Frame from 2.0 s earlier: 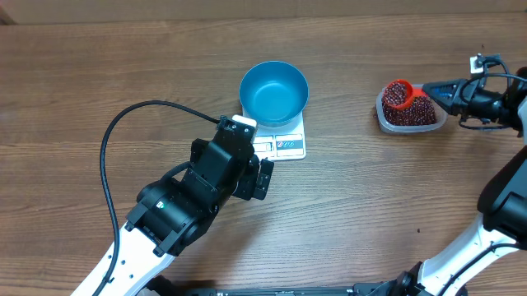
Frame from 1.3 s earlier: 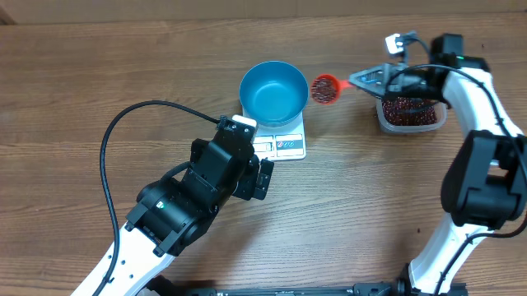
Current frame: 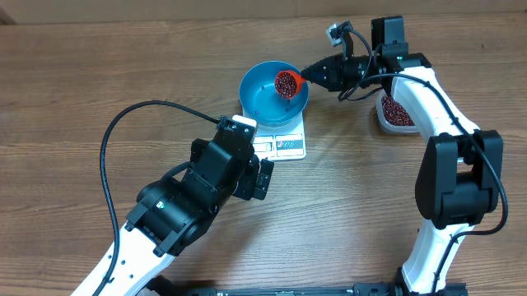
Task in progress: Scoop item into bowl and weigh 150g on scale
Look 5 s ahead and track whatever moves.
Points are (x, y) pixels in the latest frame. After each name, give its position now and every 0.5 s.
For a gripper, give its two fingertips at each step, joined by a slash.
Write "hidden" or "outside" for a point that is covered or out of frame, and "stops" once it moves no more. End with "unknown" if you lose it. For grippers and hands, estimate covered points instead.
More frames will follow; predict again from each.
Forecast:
red measuring scoop: (291, 82) (291, 78) (290, 73) (290, 71) (295, 68) (329, 52) (364, 37) hidden hidden hidden (425, 99)
robot's right gripper: (305, 74)/(305, 74) (305, 73)/(305, 73) (303, 73)/(303, 73) (300, 72)/(300, 72) (317, 64)/(317, 64) (337, 38)/(337, 38) (382, 34)/(382, 34) (431, 53)/(431, 53) (451, 68)/(451, 68) (454, 66)/(454, 66) (434, 75)/(434, 75)

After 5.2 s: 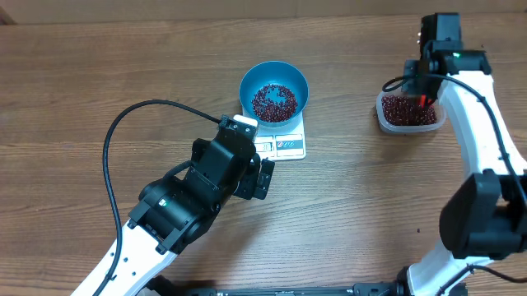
red measuring scoop: (425, 99) (424, 102) (422, 100) (422, 98) (427, 102) (430, 106) (427, 109) (425, 114) (425, 116) (420, 117) (414, 116)
robot's right gripper: (426, 83)/(426, 83) (424, 86)/(424, 86) (420, 85)/(420, 85) (423, 82)/(423, 82) (429, 90)/(429, 90) (429, 92)/(429, 92) (424, 95)/(424, 95) (426, 103)/(426, 103) (425, 104)/(425, 104) (420, 104)/(420, 104) (412, 104)/(412, 104)

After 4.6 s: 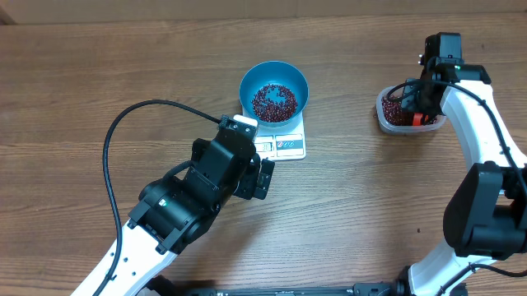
red measuring scoop: (419, 117) (413, 116) (407, 116) (402, 115) (400, 113) (400, 111) (400, 111) (400, 110) (400, 110) (403, 111) (410, 112)
robot's right gripper: (418, 104)/(418, 104) (411, 104)/(411, 104) (405, 103)/(405, 103) (400, 101)/(400, 101) (399, 100)/(399, 100) (404, 103)/(404, 103) (407, 104)/(407, 104) (410, 104)/(410, 104) (408, 103)/(408, 103) (415, 106)/(415, 106) (423, 109)/(423, 109)

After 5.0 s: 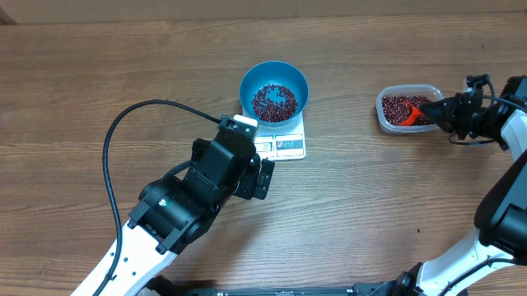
red measuring scoop: (410, 112) (414, 109) (416, 105) (407, 100) (394, 95) (378, 93) (355, 83) (323, 76) (309, 75) (300, 74) (292, 74)
robot's right gripper: (423, 109)/(423, 109) (428, 105)/(428, 105) (435, 103)/(435, 103) (433, 97)/(433, 97) (418, 92)/(418, 92) (396, 91)/(396, 91) (376, 79)/(376, 79) (342, 68)/(342, 68) (320, 66)/(320, 66) (310, 67)/(310, 67) (310, 68)/(310, 68)

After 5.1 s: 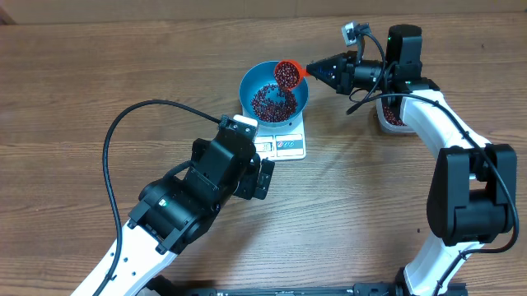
red measuring scoop: (292, 74) (291, 74) (292, 70) (280, 74) (280, 75) (294, 59) (324, 52) (359, 62) (394, 83) hidden (428, 112)
robot's right gripper: (309, 68)/(309, 68) (307, 69)/(307, 69) (308, 68)/(308, 68) (295, 75)/(295, 75) (295, 76)/(295, 76) (307, 59)/(307, 59) (348, 45)/(348, 45) (371, 60)/(371, 60) (409, 81)/(409, 81) (437, 92)/(437, 92) (433, 95)/(433, 95)

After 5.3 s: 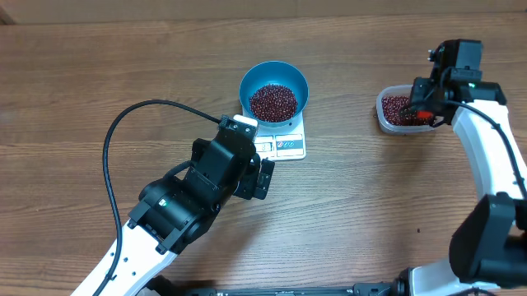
red measuring scoop: (425, 112) (418, 118) (402, 116) (394, 113) (397, 111) (400, 110) (408, 110) (415, 104) (403, 90) (364, 77) (331, 69)
robot's right gripper: (426, 97)/(426, 97) (417, 103)/(417, 103) (399, 101)/(399, 101) (394, 102)/(394, 102) (399, 102)/(399, 102) (409, 104)/(409, 104) (423, 104)/(423, 104) (435, 99)/(435, 99) (424, 88)/(424, 88) (376, 66)/(376, 66) (344, 63)/(344, 63)

